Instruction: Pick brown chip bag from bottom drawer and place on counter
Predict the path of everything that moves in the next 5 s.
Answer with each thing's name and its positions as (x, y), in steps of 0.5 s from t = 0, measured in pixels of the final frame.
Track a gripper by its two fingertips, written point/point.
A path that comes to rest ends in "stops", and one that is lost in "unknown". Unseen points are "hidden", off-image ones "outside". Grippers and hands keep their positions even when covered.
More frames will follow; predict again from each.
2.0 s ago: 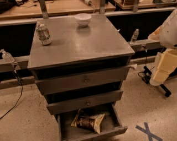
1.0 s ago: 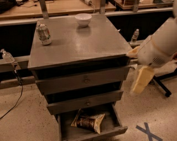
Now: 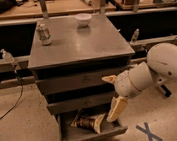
robot gripper with yellow fingers: (102, 79)/(108, 120) (103, 83)/(107, 120) (106, 90)/(104, 117) (109, 98)/(105, 117) (110, 102)/(106, 117) (108, 106)/(104, 118) (103, 113)/(98, 120) (101, 118)/(97, 122) (98, 118)/(95, 121) (95, 117)/(92, 120) (93, 118)/(91, 120)

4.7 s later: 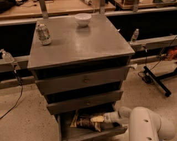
brown chip bag: (87, 121) (85, 121) (84, 120) (83, 120) (85, 119) (89, 117) (93, 116) (98, 115) (101, 110) (102, 106) (101, 105)
robot gripper with yellow fingers: (94, 117)/(91, 120) (93, 118)/(91, 120) (92, 119)/(90, 121) (92, 119)/(90, 121) (93, 118)/(92, 119) (96, 116)/(95, 117) (100, 114)/(100, 116) (104, 112)/(104, 114) (107, 106)/(106, 109) (109, 101)/(108, 105) (109, 100)/(108, 103)

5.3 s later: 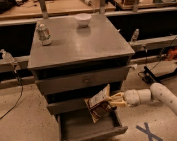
brown chip bag: (101, 104) (99, 98) (96, 95) (93, 90) (90, 76) (86, 59) (77, 42) (72, 35) (76, 31) (76, 32) (76, 37)
robot gripper with yellow fingers: (108, 99)/(108, 102) (107, 92)/(107, 95) (106, 86)/(107, 89) (105, 78)/(106, 82) (102, 60)/(103, 64) (96, 40)/(97, 45) (86, 21)/(86, 26) (80, 13)/(80, 18) (83, 9)/(83, 13) (81, 7)/(81, 14) (80, 6)/(80, 19)

